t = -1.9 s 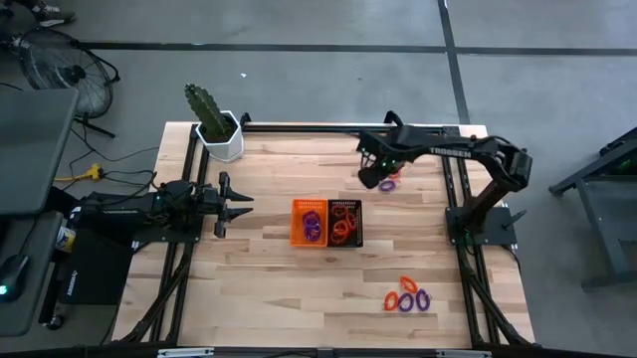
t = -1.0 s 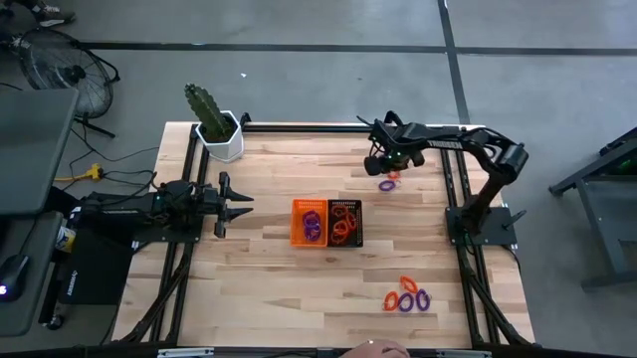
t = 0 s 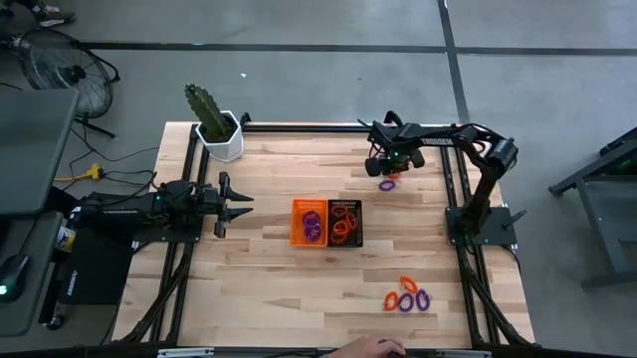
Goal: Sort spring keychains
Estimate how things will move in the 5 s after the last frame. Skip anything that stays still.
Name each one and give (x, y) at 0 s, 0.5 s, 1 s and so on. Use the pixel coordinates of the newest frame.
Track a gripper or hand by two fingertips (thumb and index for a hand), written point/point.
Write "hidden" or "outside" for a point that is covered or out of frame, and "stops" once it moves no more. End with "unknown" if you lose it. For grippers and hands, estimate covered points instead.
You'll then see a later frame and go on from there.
orange spring keychain: (394, 173) hidden hidden hidden hidden hidden hidden hidden (346, 219) stops
human hand: (383, 356)/(405, 352) outside outside outside outside outside outside outside outside outside (369, 343)/(381, 321)
robot's right gripper: (386, 175)/(390, 174) (386, 176)/(387, 175) (382, 173)/(383, 173) (364, 178)/(364, 178) (352, 216)/(353, 215) (345, 224)/(345, 223) (345, 224)/(346, 220) (341, 219)/(344, 211) (360, 171)/(367, 166) (366, 153)/(374, 150) (370, 158)/(379, 156)

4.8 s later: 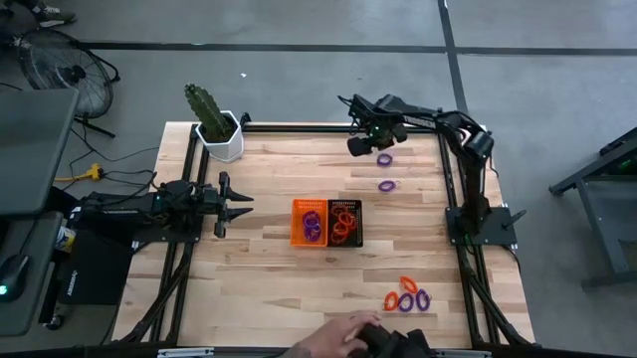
purple spring keychain: (384, 159) (384, 159) (384, 159) (384, 159) (384, 159) (380, 160) (377, 160) hidden (321, 209) (309, 217) (305, 219)
human hand: (367, 346)/(380, 323) (370, 338)/(383, 317) (373, 330)/(386, 310) (375, 327)/(387, 308) (373, 331)/(386, 312) (372, 345)/(383, 324) (371, 354)/(382, 332) outside outside outside outside
robot's right gripper: (369, 154)/(378, 151) (373, 157)/(382, 154) (373, 160)/(382, 157) (373, 163)/(382, 162) (376, 165)/(381, 164) (377, 165)/(377, 164) (370, 161)/(370, 160) (346, 189)/(346, 188) (318, 216)/(318, 215) (311, 225)/(313, 221) (315, 223)/(323, 214)

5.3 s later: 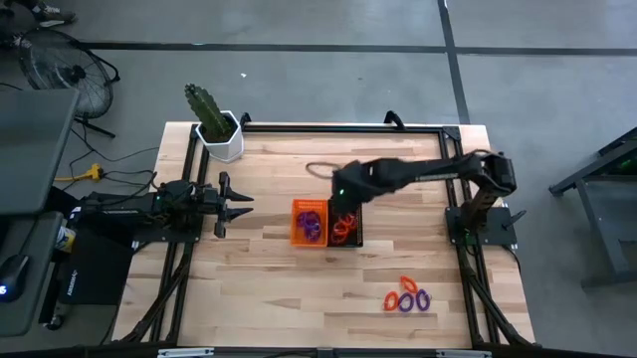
purple spring keychain: hidden (387, 186) (387, 186) (387, 186) (387, 186) (387, 186) (384, 187) hidden (324, 192) hidden hidden
robot's right gripper: (348, 200)/(359, 194) (378, 183)/(389, 175) (377, 190)/(387, 184) (374, 192)/(384, 187) (376, 192)/(382, 189) (378, 192)/(380, 191) (376, 189)/(377, 189) (361, 184)/(361, 184) (320, 197)/(321, 196) (308, 226)/(308, 225) (314, 229)/(315, 221)

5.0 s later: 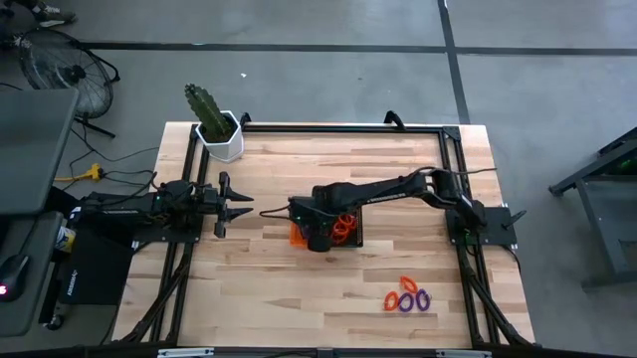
robot's right gripper: (314, 229)/(315, 221) (329, 234)/(337, 222) (364, 253)/(376, 245) (373, 276)/(385, 269) (382, 299)/(392, 292) (381, 301)/(392, 295) (381, 303)/(392, 299) (378, 302)/(390, 299) (379, 299)/(388, 297) (384, 298)/(386, 297) (365, 293)/(367, 292)

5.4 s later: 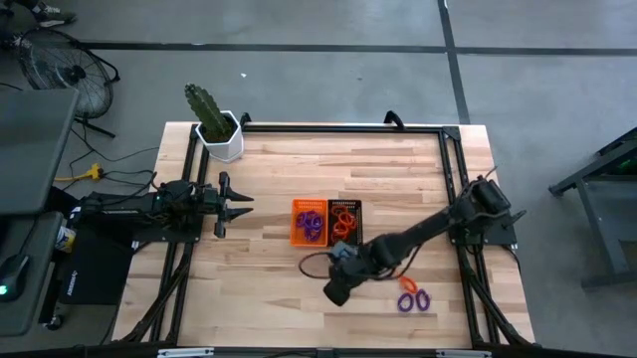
robot's right gripper: (339, 281)/(340, 280) (339, 241)/(339, 240) (346, 233)/(347, 231) (345, 237)/(347, 231) (367, 246)/(373, 239) (397, 267)/(405, 259) (402, 285)/(411, 276) (398, 290)/(407, 281) (399, 286)/(404, 282) (391, 284)/(392, 284) (358, 267)/(358, 267)

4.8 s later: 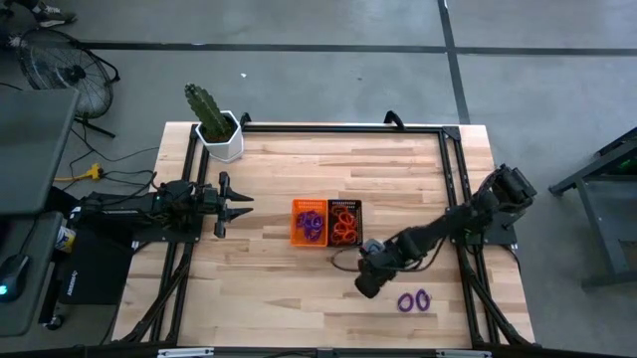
robot's right gripper: (374, 281)/(374, 280) (342, 238)/(343, 237) (336, 226)/(337, 226) (343, 223)/(345, 222) (342, 225)/(350, 220) (367, 249)/(375, 243) (387, 288)/(394, 282) (406, 305)/(408, 294) (407, 299)/(404, 288) (405, 301)/(400, 291) (403, 299)/(401, 293)

